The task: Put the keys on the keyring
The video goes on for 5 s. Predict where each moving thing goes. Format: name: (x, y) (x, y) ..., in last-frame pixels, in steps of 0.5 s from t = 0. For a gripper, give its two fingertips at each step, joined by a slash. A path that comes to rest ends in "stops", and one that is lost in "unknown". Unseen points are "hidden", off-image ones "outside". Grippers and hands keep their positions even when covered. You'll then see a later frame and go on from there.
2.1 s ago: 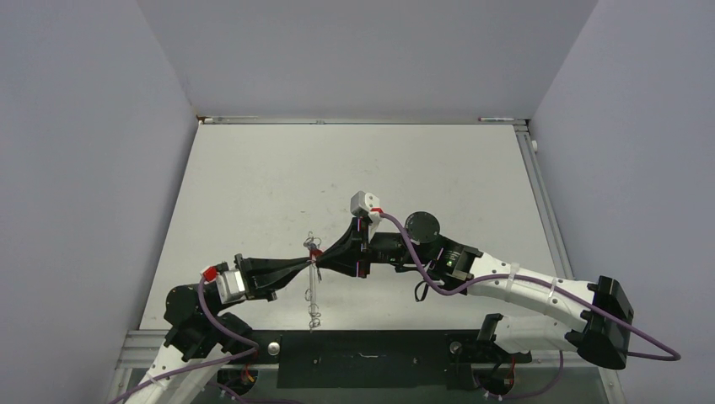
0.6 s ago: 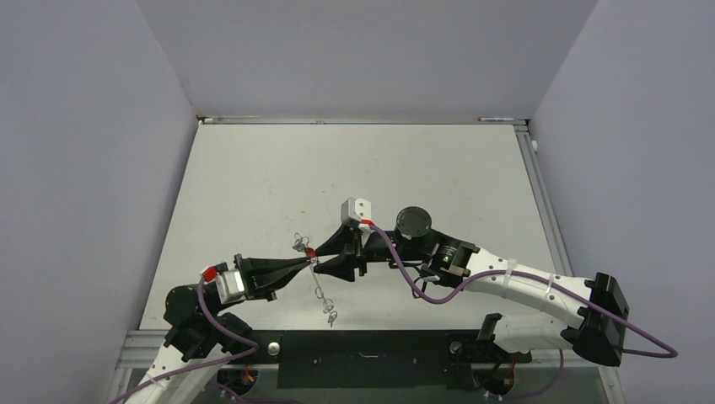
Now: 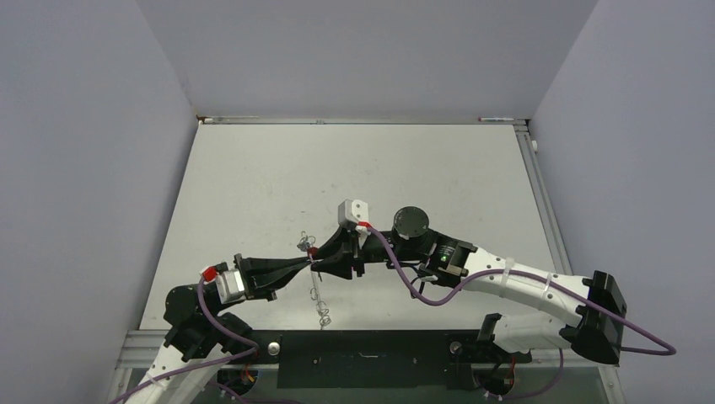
large metal keyring plate: (315, 281) (313, 281) (320, 281) (332, 270) (339, 271) (349, 287) (338, 292) (335, 290) (327, 284) (318, 276) (312, 269)
key with red tag: (313, 251) (314, 250) (325, 251) hidden hidden hidden hidden hidden hidden (337, 251) (327, 244)
robot's left gripper: (309, 257)/(310, 259) (308, 255)/(309, 258) (300, 237)/(314, 267) (297, 230)/(314, 261) (323, 250)/(328, 269) (334, 266)/(335, 281) (338, 272)/(338, 285) (337, 279)/(337, 282) (327, 269)/(328, 271) (319, 259)/(320, 262) (310, 254)/(311, 256)
robot's right gripper: (311, 267)/(311, 256) (309, 265)/(309, 260) (315, 268)/(315, 263) (333, 254)/(334, 250) (352, 269)/(353, 264) (349, 279)/(349, 274) (342, 285)/(341, 280) (340, 287)/(339, 282) (336, 260)/(343, 227) (326, 237)/(333, 215) (325, 231)/(336, 215)

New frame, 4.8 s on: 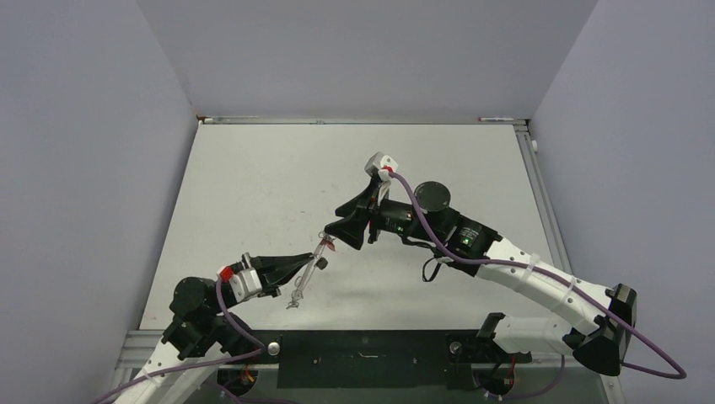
key with red tag: (330, 246) (323, 241) (308, 243) (306, 245) (304, 246) hidden hidden (307, 246) (313, 245) (322, 247) (325, 249)
key with blue tag: hidden hidden (299, 238) (295, 241) (293, 243) hidden hidden (297, 237) (308, 235) (315, 235) hidden
robot's right gripper: (325, 228)/(335, 211) (317, 241)/(330, 222) (313, 251)/(322, 236) (316, 249)/(320, 241) (312, 252)/(314, 249) (314, 251)/(316, 248) (313, 255)/(313, 252) (309, 257)/(309, 254) (315, 255)/(315, 252) (318, 264)/(319, 246) (315, 258)/(316, 238)

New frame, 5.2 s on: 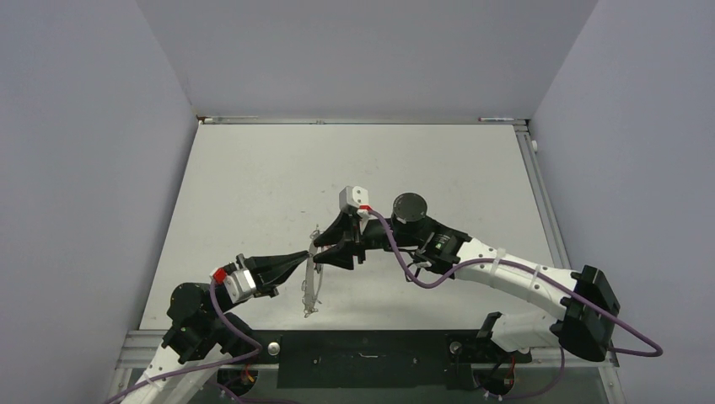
large metal keyring plate: (312, 275) (313, 279) (312, 281) (314, 276) (333, 277) (340, 292) (335, 289) (333, 287) (332, 283) (325, 273) (320, 277)
key with red tag: (323, 248) hidden hidden (312, 246) (325, 253) (328, 270) hidden (333, 260) (327, 259) (326, 244) (327, 249)
key with blue tag: hidden hidden hidden (303, 242) (315, 248) hidden hidden (317, 256) (316, 252) (316, 239) (322, 238)
key with black tag: (317, 269) hidden (317, 271) (321, 273) (338, 275) (345, 281) (344, 284) (342, 286) (333, 276) (327, 272) (324, 272)
robot's left gripper: (307, 251)/(308, 253) (307, 251)/(308, 253) (307, 251)/(308, 253) (306, 249)/(307, 252) (311, 253)/(315, 266) (330, 265)/(331, 277) (333, 271)/(334, 279) (334, 273)/(334, 275) (323, 263)/(324, 265) (318, 257)/(319, 260) (316, 254)/(317, 257)
robot's right gripper: (313, 258)/(313, 243) (306, 265)/(305, 252) (307, 260)/(307, 253) (309, 261)/(309, 257) (329, 268)/(329, 263) (334, 274)/(333, 270) (334, 275)/(334, 270) (333, 278)/(333, 271) (342, 246)/(351, 220) (332, 260)/(336, 244) (325, 264)/(327, 258)

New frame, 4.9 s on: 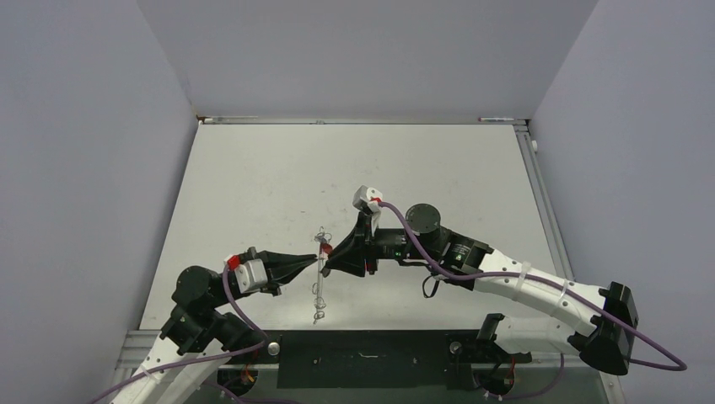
large metal keyring plate: (321, 277) (317, 278) (308, 278) (307, 276) (311, 274) (313, 277) (314, 273) (318, 271) (324, 277) (328, 250) (330, 225)
key with red tag: (327, 249) (326, 251) (336, 269) (350, 271) hidden (322, 253) (318, 246) (314, 244) (316, 252) hidden hidden
key with blue tag: (321, 238) (328, 241) hidden hidden hidden (322, 240) (312, 237) (304, 238) (305, 247) (315, 222) hidden
key with black tag: (325, 271) (316, 275) (297, 284) (292, 286) hidden (322, 268) (322, 265) hidden (323, 266) (332, 239) (333, 212)
robot's left gripper: (316, 255)/(317, 257) (315, 255)/(316, 257) (313, 253)/(314, 255) (311, 252)/(312, 255) (312, 254)/(313, 256) (312, 254)/(313, 256) (311, 250)/(312, 252) (310, 247)/(312, 251) (290, 223)/(314, 261) (290, 223)/(313, 258) (324, 247)/(331, 276)
robot's right gripper: (326, 264)/(328, 256) (325, 264)/(326, 260) (313, 268)/(314, 265) (314, 265)/(314, 262) (320, 261)/(321, 257) (321, 260)/(322, 257) (320, 258)/(321, 255) (318, 257)/(319, 254) (319, 256)/(320, 253) (327, 232)/(330, 229) (338, 201)/(341, 201)

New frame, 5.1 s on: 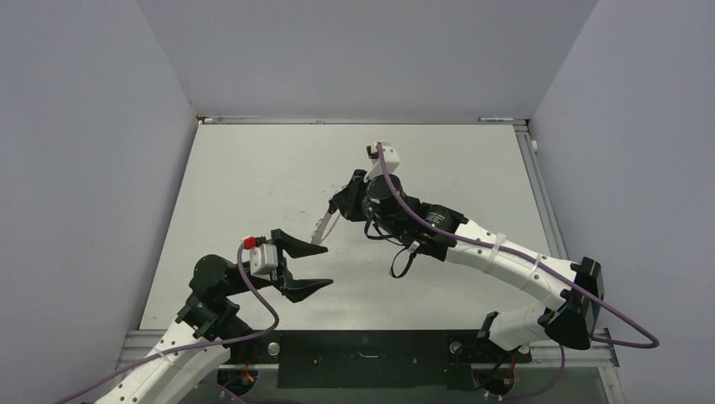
large metal keyring plate: (331, 218) (322, 223) (316, 232) (319, 231) (323, 229) (316, 234) (311, 242) (315, 247) (329, 252) (335, 255) (343, 253)
key with red tag: hidden hidden hidden hidden (355, 240) (345, 255) hidden hidden (352, 268) (347, 279) (356, 270)
key with blue tag: hidden hidden hidden hidden hidden (350, 248) hidden hidden (357, 259) (358, 276) (374, 271)
key with black tag: (333, 205) (314, 210) (305, 218) (306, 221) (307, 224) (309, 236) hidden hidden (319, 238) (327, 247) hidden
robot's left gripper: (328, 249)/(333, 278) (323, 239)/(334, 265) (315, 233)/(329, 256) (309, 230)/(323, 250) (309, 230)/(322, 249) (312, 233)/(323, 250) (316, 240)/(321, 247) (317, 242)/(319, 244) (323, 244)/(324, 245) (338, 261)/(340, 262) (354, 252)/(355, 252)
robot's right gripper: (334, 198)/(338, 198) (321, 202)/(324, 202) (314, 212)/(317, 211) (309, 224)/(312, 223) (318, 222)/(320, 221) (316, 228)/(318, 227) (314, 234)/(316, 233) (312, 237)/(322, 230) (345, 218)/(369, 208) (372, 214)/(397, 203) (388, 211)/(415, 202)

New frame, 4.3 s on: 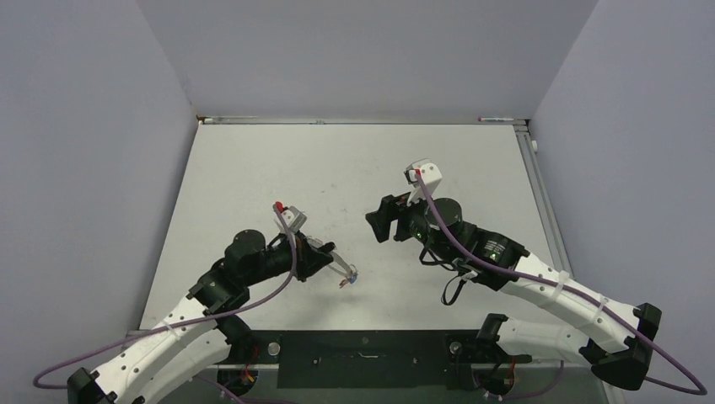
large metal keyring plate: (332, 257) (340, 254) (349, 252) (359, 254) (359, 252) (360, 251) (360, 251) (357, 253) (333, 275) (325, 283) (325, 283)
key with red tag: (344, 282) (352, 273) (363, 268) (385, 280) (389, 275) (389, 275) (389, 275) (389, 275) (380, 278) (373, 278) (373, 278)
key with blue tag: (352, 278) (367, 273) (384, 269) (402, 266) (404, 259) (404, 259) (404, 259) (404, 260) hidden (371, 267) (371, 267)
key with black tag: (327, 247) hidden hidden (374, 230) (379, 230) (384, 231) hidden hidden hidden hidden (347, 256)
robot's left gripper: (332, 256)/(333, 257) (344, 260)/(346, 261) (365, 244)/(366, 244) (374, 240)/(375, 241) (374, 233)/(380, 235) (357, 218)/(376, 216) (303, 217)/(337, 220) (258, 225)/(296, 232) (248, 224)/(285, 230) (249, 222)/(286, 229) (253, 222)/(290, 230)
robot's right gripper: (367, 215)/(393, 205) (379, 213)/(405, 204) (396, 209)/(423, 201) (397, 210)/(425, 202) (395, 215)/(422, 207) (393, 219)/(419, 211) (365, 246)/(386, 236) (337, 258)/(355, 248) (307, 286)/(321, 276) (320, 263)/(336, 252) (354, 265)/(370, 257)

